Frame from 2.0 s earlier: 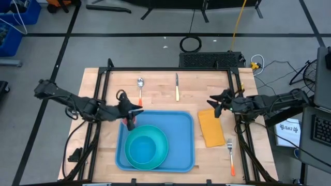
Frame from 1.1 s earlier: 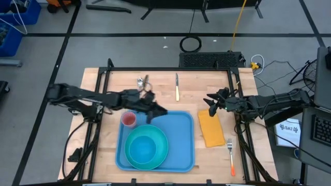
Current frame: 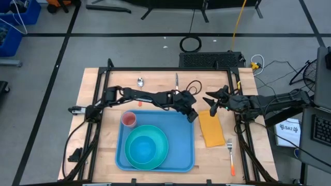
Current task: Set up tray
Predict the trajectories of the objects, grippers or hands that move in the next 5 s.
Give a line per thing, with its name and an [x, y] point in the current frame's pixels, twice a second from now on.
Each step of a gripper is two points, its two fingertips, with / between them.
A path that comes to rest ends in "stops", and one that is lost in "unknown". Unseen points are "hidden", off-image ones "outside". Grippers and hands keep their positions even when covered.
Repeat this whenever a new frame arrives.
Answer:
yellow napkin: [212, 128] [212, 128] [212, 128] [212, 128] [212, 128] [207, 127] [201, 118] [201, 108] [201, 106] [203, 103] [197, 100]
robot's left gripper: [197, 113]/[198, 115] [198, 113]/[200, 115] [198, 112]/[199, 114] [201, 122]/[201, 122] [184, 121]/[184, 121] [181, 120]/[181, 120] [179, 121]/[179, 121] [179, 118]/[179, 118] [179, 117]/[179, 117] stops
robot's right gripper: [203, 97]/[206, 93] [203, 96]/[206, 92] [203, 96]/[205, 92] [203, 107]/[204, 103] [210, 115]/[210, 115] [209, 124]/[209, 124] [201, 109]/[201, 109] [195, 96]/[195, 96] [195, 104]/[195, 104] [202, 104]/[202, 104] [192, 99]/[192, 99]

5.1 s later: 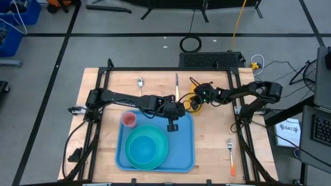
yellow napkin: [195, 100] [194, 99] [194, 99] [200, 98] [205, 98] stops
robot's left gripper: [179, 114]/[179, 114] [178, 113]/[178, 113] [179, 113]/[179, 114] [180, 113]/[180, 113] [187, 109]/[187, 110] [191, 83]/[191, 84] [196, 81]/[199, 84] [198, 88]/[201, 90] [201, 101]/[204, 104] [193, 104]/[196, 108] [196, 108]/[199, 111]
robot's right gripper: [190, 99]/[190, 99] [196, 92]/[196, 92] [194, 102]/[194, 102] [207, 103]/[207, 103] [198, 98]/[198, 98] [201, 94]/[201, 93] [200, 95]/[201, 94] [201, 97]/[201, 96] stops

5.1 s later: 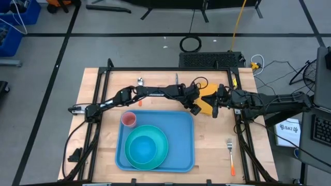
yellow napkin: [206, 98] [208, 98] [207, 101] [206, 105] [201, 114] [195, 126] [192, 140] [192, 151] [194, 149] [195, 146] [196, 145]
blue tray: [155, 141] [155, 141] [155, 141] [155, 141] [155, 141] [155, 141] [156, 144] [157, 149] stops
green plate: [146, 147] [146, 147] [146, 147] [146, 147] [146, 147] [146, 147] [145, 150] [143, 153] stops
robot's left gripper: [194, 108]/[197, 111] [197, 111]/[201, 114] [198, 109]/[200, 110] [200, 113]/[200, 113] [193, 122]/[193, 122] [180, 137]/[180, 137] [173, 149]/[173, 149] [176, 157]/[176, 157] [178, 152]/[179, 155] [185, 150]/[183, 153] [166, 129]/[165, 130]
robot's right gripper: [201, 98]/[202, 97] [201, 99]/[201, 98] [201, 99]/[201, 98] [201, 99]/[201, 98] [201, 99]/[201, 99] [201, 100]/[201, 99] [201, 101]/[201, 100] [201, 103]/[201, 102] [201, 102]/[201, 102] [202, 117]/[202, 116] [200, 136]/[200, 136]

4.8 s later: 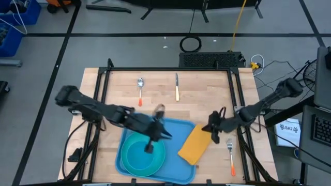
yellow napkin: [196, 145] [195, 145] [193, 146] [191, 149] [189, 150] [188, 151] [184, 152] [184, 153] [181, 149] stops
robot's left gripper: [172, 137]/[172, 139] [156, 122]/[156, 123] [155, 120]/[154, 120] [155, 116]/[155, 117] stops
robot's right gripper: [202, 130]/[202, 130] [197, 139]/[197, 139] [191, 140]/[191, 140] [184, 144]/[184, 144] [185, 143]/[185, 143] [191, 145]/[191, 145] [184, 150]/[184, 150] [191, 151]/[191, 151] [186, 147]/[186, 147] [178, 144]/[178, 144] [199, 128]/[199, 128]

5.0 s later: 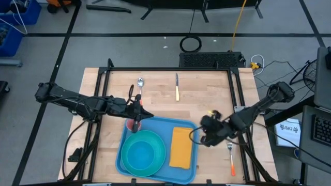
orange-handled fork: [231, 157] [231, 157] [231, 157] [231, 157] [231, 157] [231, 157] [232, 156] [219, 152] [188, 149] [180, 145] [178, 148]
robot's left gripper: [154, 115]/[154, 116] [155, 111]/[155, 111] [155, 107]/[155, 108] [155, 107]/[155, 109] [155, 108]/[155, 108] [155, 107]/[155, 109] [154, 107]/[155, 109] [154, 107]/[154, 109] [154, 107]/[154, 109] [155, 104]/[155, 106] [154, 104]/[155, 106]
robot's right gripper: [199, 128]/[199, 128] [226, 151]/[226, 151] [230, 156]/[234, 155] [230, 155]/[233, 154] [230, 156]/[233, 155] [232, 156]/[235, 155] [231, 158]/[232, 158] [218, 150]/[218, 150] [187, 147]/[187, 147] [175, 135]/[175, 135] [177, 141]/[177, 141]

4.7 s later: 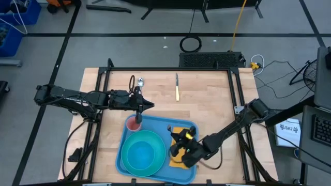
orange-handled fork: [176, 144] [179, 152] [177, 153] [173, 148] [176, 148] stops
robot's left gripper: [154, 104]/[155, 106] [154, 104]/[154, 106] [154, 101]/[154, 102] [152, 97]/[153, 98] [152, 96]/[153, 98] [152, 97]/[152, 98] [152, 98]/[153, 100] [142, 87]/[143, 87] [140, 91]/[141, 92] [140, 97]/[141, 97] [143, 92]/[144, 93]
robot's right gripper: [171, 134]/[171, 134] [181, 149]/[181, 149] [171, 149]/[171, 149] [174, 144]/[174, 144] [177, 145]/[177, 145] [175, 143]/[177, 143] [169, 133]/[172, 131] [189, 93]/[193, 89] [202, 88]/[205, 84] [203, 90]/[206, 86] [203, 91]/[205, 88]

